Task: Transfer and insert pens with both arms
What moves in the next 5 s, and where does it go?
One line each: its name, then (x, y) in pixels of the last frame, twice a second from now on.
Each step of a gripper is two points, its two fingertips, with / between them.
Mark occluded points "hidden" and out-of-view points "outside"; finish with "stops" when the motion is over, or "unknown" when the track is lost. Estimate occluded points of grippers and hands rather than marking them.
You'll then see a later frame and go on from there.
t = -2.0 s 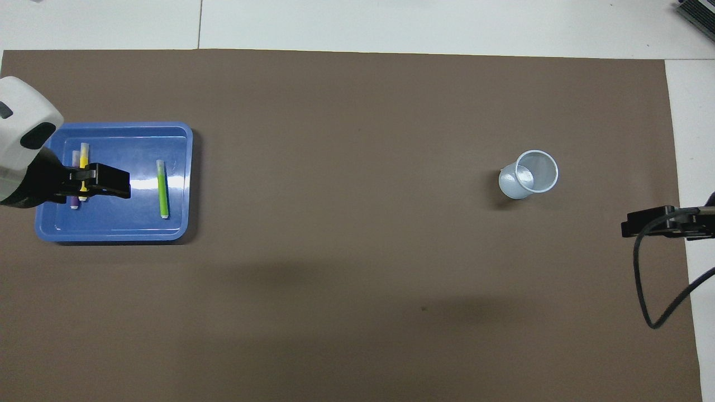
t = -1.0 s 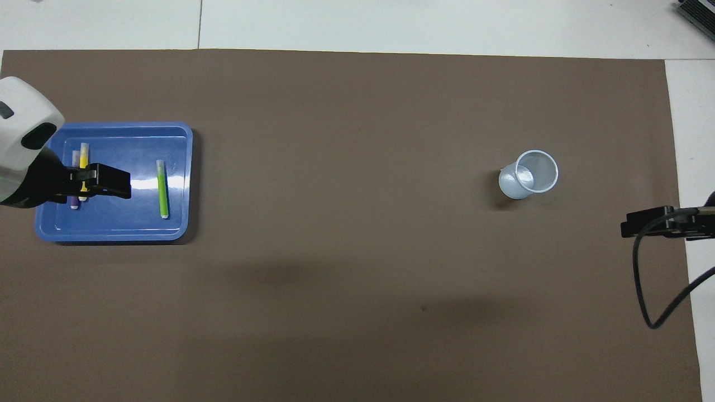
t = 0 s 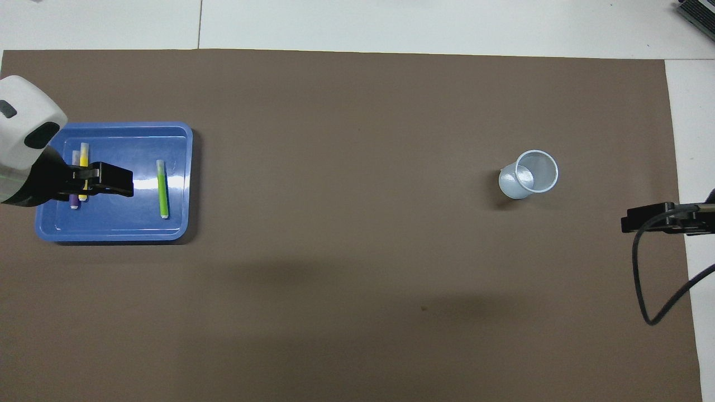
green pen: (162, 189) (162, 189) (162, 189) (162, 189) (162, 189) (162, 189) (162, 189) (161, 189) (163, 189) (146, 178) (172, 182)
robot's left gripper: (116, 175)/(55, 184) (129, 166)/(75, 176) (139, 161)/(94, 168) (163, 166)/(123, 171) (172, 172)/(133, 177) (175, 178)/(138, 183) (175, 184)/(145, 188) (164, 184)/(156, 185) (166, 184)/(159, 185) (148, 171)/(141, 173) (174, 173)/(166, 177)
robot's right gripper: (698, 228)/(637, 226) (698, 225)/(637, 224) (708, 225)/(647, 226) (709, 229)/(648, 229) (707, 242)/(647, 243) (709, 245)/(649, 249) (710, 247)/(651, 253) (709, 240)/(650, 246) (709, 237)/(650, 243) stops

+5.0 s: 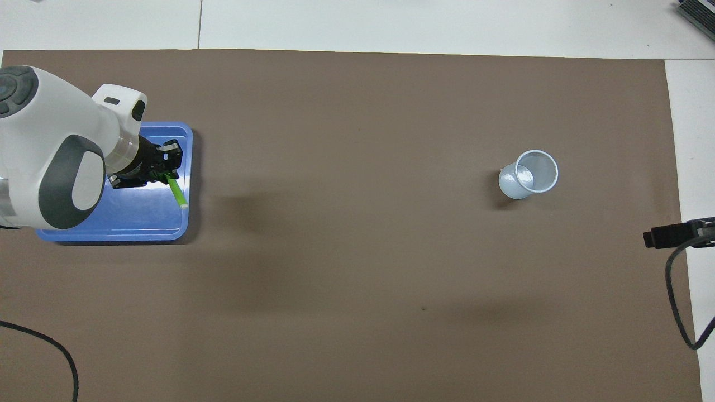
green pen: (172, 182) (226, 189) (292, 198) (365, 224) (410, 243) (434, 239) (457, 234) (467, 228) (472, 226) stops
robot's left gripper: (174, 173)/(166, 177) (225, 179)/(219, 185) (288, 187)/(285, 196) (358, 216)/(356, 225) (400, 235)/(399, 245) (423, 231)/(423, 241) (445, 227)/(446, 237) (456, 217)/(457, 227) stops
robot's right gripper: (710, 234)/(650, 239) (706, 234)/(646, 241) (691, 240)/(631, 250) (651, 237)/(600, 254) (628, 230)/(594, 234) (555, 232)/(531, 231) (524, 227)/(499, 229) (502, 229)/(482, 232) (494, 231)/(481, 232) stops

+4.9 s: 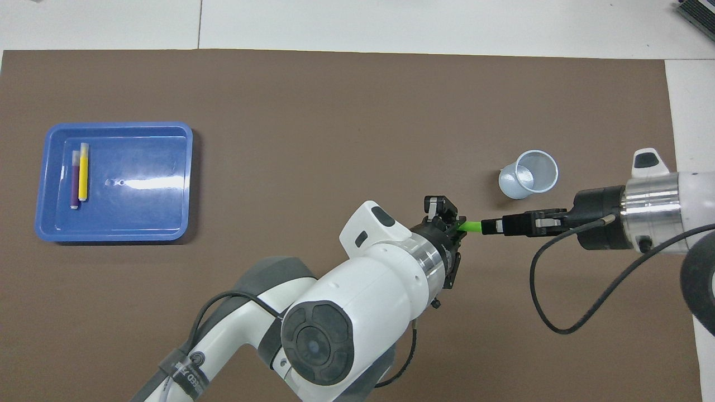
green pen: (474, 227) (474, 226) (474, 225) (481, 218) (514, 209) (558, 198) (569, 184) (557, 177) (547, 177) (540, 178) (531, 172)
robot's left gripper: (461, 217)/(461, 227) (461, 216)/(462, 226) (462, 215)/(463, 225) (453, 195)/(457, 236) (387, 151)/(401, 206) (297, 95)/(319, 150) (227, 92)/(236, 149) (182, 123)/(163, 173) (121, 163)/(78, 191) (90, 168)/(38, 172) (113, 158)/(70, 161)
robot's right gripper: (493, 227)/(483, 227) (486, 227)/(479, 228) (485, 227)/(479, 227) (495, 220)/(489, 221) (538, 209)/(530, 210) (586, 203)/(576, 205) (589, 182)/(579, 185) (579, 174)/(570, 177) (570, 173)/(561, 176) (570, 173)/(556, 177) (606, 156)/(561, 168)

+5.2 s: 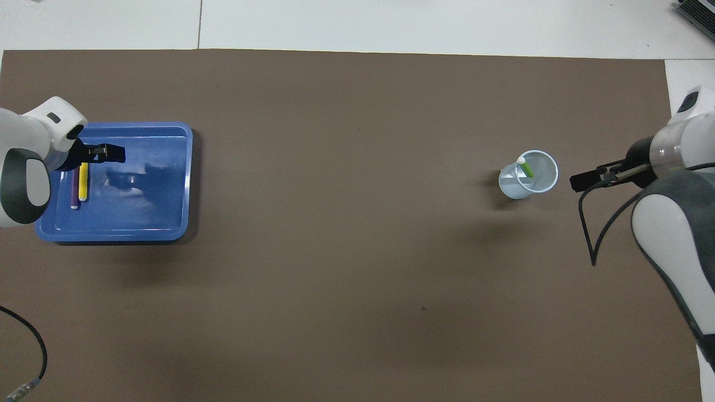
yellow pen: (84, 172) (84, 172) (84, 172) (85, 172) (91, 170) (99, 169) (103, 162) (107, 154) (125, 150) (175, 151) (224, 155)
robot's left gripper: (119, 156)/(78, 159) (107, 162)/(67, 165) (111, 167)/(71, 170) (117, 168)/(78, 173) (116, 168)/(84, 172) (105, 168)/(95, 170) (106, 169)/(97, 171) (105, 154)/(95, 157) (137, 146)/(128, 152) (184, 145)/(175, 152) (230, 148)/(222, 157)
robot's right gripper: (626, 178)/(579, 191) (671, 204)/(618, 217) (696, 208)/(642, 226) (695, 215)/(642, 231) (693, 216)/(640, 233) (692, 216)/(639, 233) (684, 217)/(631, 232) (686, 217)/(633, 232) (686, 220)/(631, 230) (682, 224)/(628, 232) (623, 225)/(582, 228)

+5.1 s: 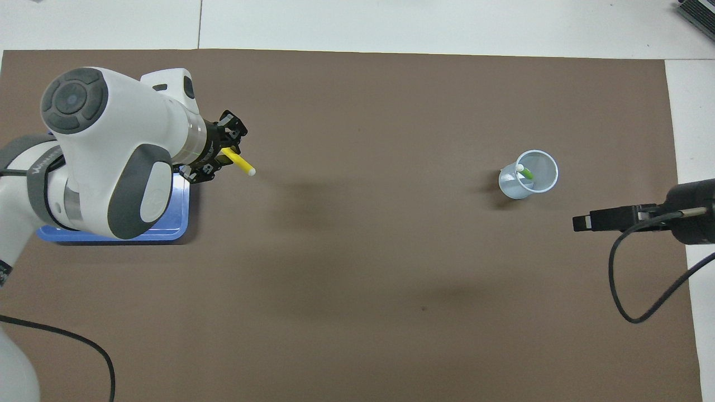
yellow pen: (231, 155) (285, 159) (332, 165) (378, 178) (405, 183) (416, 181) (419, 182) (420, 181) stops
robot's left gripper: (237, 148)/(230, 158) (287, 150)/(281, 161) (333, 153)/(330, 165) (376, 168)/(372, 180) (399, 171)/(397, 184) (407, 167)/(404, 180) (409, 169)/(407, 182) (409, 169)/(407, 182) (413, 163)/(411, 176) stops
robot's right gripper: (616, 223)/(576, 224) (561, 211)/(524, 207) (510, 208)/(479, 207) (483, 194)/(454, 193) (470, 187)/(440, 190) (454, 187)/(426, 192) (448, 188)/(427, 192) (447, 185)/(428, 188) (439, 184)/(422, 187) stops

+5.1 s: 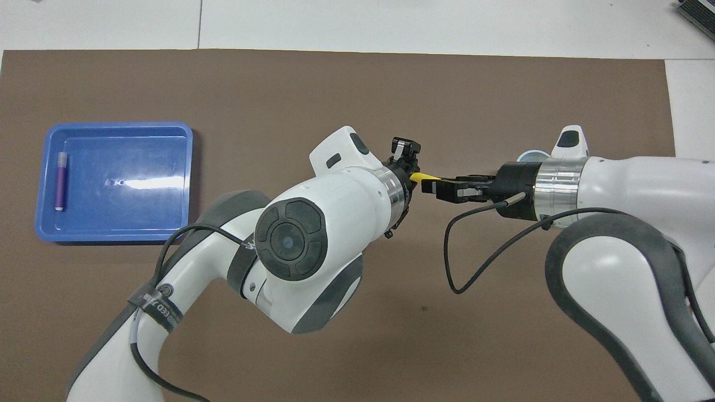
yellow pen: (423, 178) (423, 178) (423, 178) (426, 175) (454, 174) (491, 174) (544, 175) (569, 172) (556, 171) (544, 175) (537, 178)
robot's left gripper: (415, 165)/(413, 178) (415, 164)/(412, 177) (415, 164)/(413, 177) (417, 158)/(412, 183) (417, 146)/(407, 197) (371, 143)/(357, 192) (265, 126)/(242, 170) (191, 129)/(154, 160) (115, 136)/(66, 146) (74, 136)/(21, 134) (71, 150)/(25, 151)
robot's right gripper: (435, 184)/(424, 186) (433, 184)/(425, 185) (431, 184)/(424, 185) (434, 181)/(428, 181) (445, 179)/(438, 180) (514, 181)/(507, 183) (574, 179)/(565, 183) (591, 174)/(582, 178) (576, 174)/(568, 178) (570, 171)/(559, 177) (601, 162)/(561, 181)

